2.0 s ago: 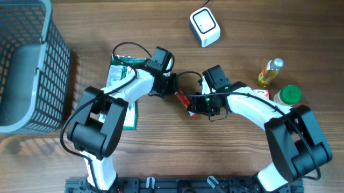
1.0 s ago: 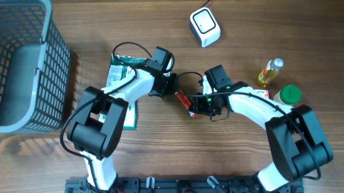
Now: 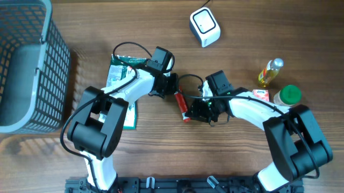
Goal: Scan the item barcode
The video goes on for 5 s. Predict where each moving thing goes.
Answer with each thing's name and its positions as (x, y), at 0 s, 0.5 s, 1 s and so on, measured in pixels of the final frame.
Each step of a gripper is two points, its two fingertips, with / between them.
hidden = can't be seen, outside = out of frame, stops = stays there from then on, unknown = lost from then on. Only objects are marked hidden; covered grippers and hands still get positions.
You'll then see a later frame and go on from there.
robot's left gripper: (175, 89)/(175, 89) (175, 90)/(175, 90) (175, 92)/(175, 92) (175, 92)/(175, 92) (175, 92)/(175, 92) (175, 92)/(176, 92) (161, 84)/(161, 84) (128, 63)/(128, 63) (108, 63)/(108, 63) (93, 68)/(96, 66) (85, 74)/(108, 63)
robot's right gripper: (186, 116)/(191, 117) (191, 118)/(191, 118) (193, 115)/(203, 120) (192, 114)/(198, 119) (191, 111)/(194, 114) (193, 110)/(193, 110) stops

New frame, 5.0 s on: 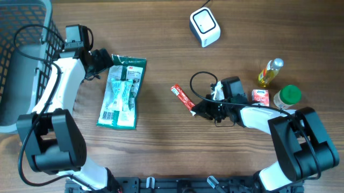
red stick sachet: (183, 100) (184, 99) (190, 104) (195, 103) (198, 76) (200, 60) hidden hidden hidden hidden (216, 72)
robot's right gripper: (193, 110)/(194, 110) (194, 108)/(194, 108) (205, 104)/(206, 103) (209, 118)/(210, 117) (215, 102)/(215, 102) (217, 47)/(217, 46) (224, 24)/(225, 23) (219, 28)/(219, 28) (211, 39)/(211, 39) (220, 38)/(220, 38) (224, 84)/(225, 84)

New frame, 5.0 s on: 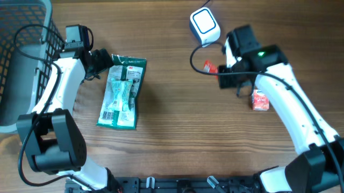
red stick sachet: (216, 72) (210, 101) (207, 101) (207, 101) (207, 101) (207, 101) hidden (213, 99) stops
robot's left gripper: (85, 75)/(108, 63) (85, 75)/(108, 63) (85, 75)/(108, 63) (85, 75)/(108, 63) (85, 75)/(108, 63) (85, 74)/(108, 63) (85, 74)/(108, 63) (96, 86)/(118, 74) (103, 95)/(126, 83) (101, 93)/(126, 84) (92, 94)/(117, 85)
robot's right gripper: (224, 84)/(225, 84) (221, 110)/(222, 110) (215, 106)/(226, 108) (200, 94)/(203, 94) (192, 103)/(193, 103) (197, 102)/(197, 102) (195, 100)/(195, 100) (203, 98)/(203, 98) (207, 96)/(207, 96) (196, 92)/(202, 94) (191, 94)/(198, 97)

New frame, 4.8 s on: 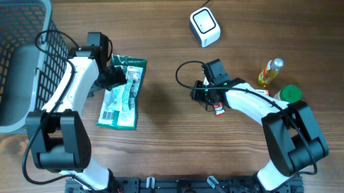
robot's left gripper: (95, 92)/(120, 84) (86, 96)/(110, 86) (89, 98)/(112, 87) (90, 100)/(113, 90) (90, 98)/(113, 88) (91, 100)/(114, 89) (95, 98)/(115, 87) (102, 103)/(118, 94) (110, 103)/(121, 97) (103, 95)/(118, 86) (111, 107)/(119, 102)

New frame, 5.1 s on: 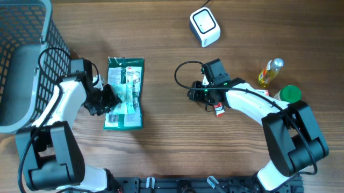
small light teal packet: (124, 98) (124, 98) (125, 91) (129, 93) (146, 123) (146, 123) (146, 123) (145, 123) (154, 119) (172, 112) (177, 109)
robot's left gripper: (112, 108)/(120, 103) (115, 108)/(121, 104) (116, 105)/(116, 105) (126, 94)/(126, 94) (143, 103)/(143, 103) (130, 108)/(130, 108) (131, 117)/(134, 116) (133, 116)/(136, 116) (133, 116)/(136, 115) (148, 107)/(148, 107) (164, 108)/(164, 108)
robot's right gripper: (189, 94)/(198, 97) (189, 94)/(198, 97) (188, 94)/(198, 97) (186, 89)/(199, 92) (180, 91)/(193, 95) (175, 106)/(187, 108) (156, 116)/(167, 118) (149, 115)/(157, 117) (157, 116)/(157, 116) (180, 101)/(188, 103) (188, 97)/(188, 97)

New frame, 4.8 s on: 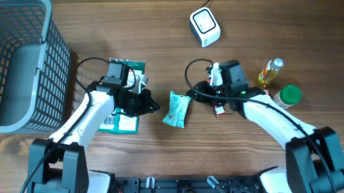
robot's left gripper: (158, 108)/(158, 108) (172, 112)/(172, 112) (169, 111)/(169, 111) (165, 101)/(165, 101) (174, 112)/(174, 112) (167, 109)/(167, 109) (162, 109)/(162, 109) (162, 109)/(162, 109) (162, 108)/(162, 108) (156, 97)/(156, 97) (171, 107)/(171, 107)
robot's right gripper: (187, 94)/(192, 96) (186, 98)/(186, 98) (182, 105)/(182, 105) (182, 105)/(182, 105) (182, 105)/(182, 105) (181, 106)/(181, 106) (177, 101)/(177, 101) (175, 118)/(175, 118) (178, 121)/(178, 121) (179, 97)/(179, 97) (175, 91)/(175, 91)

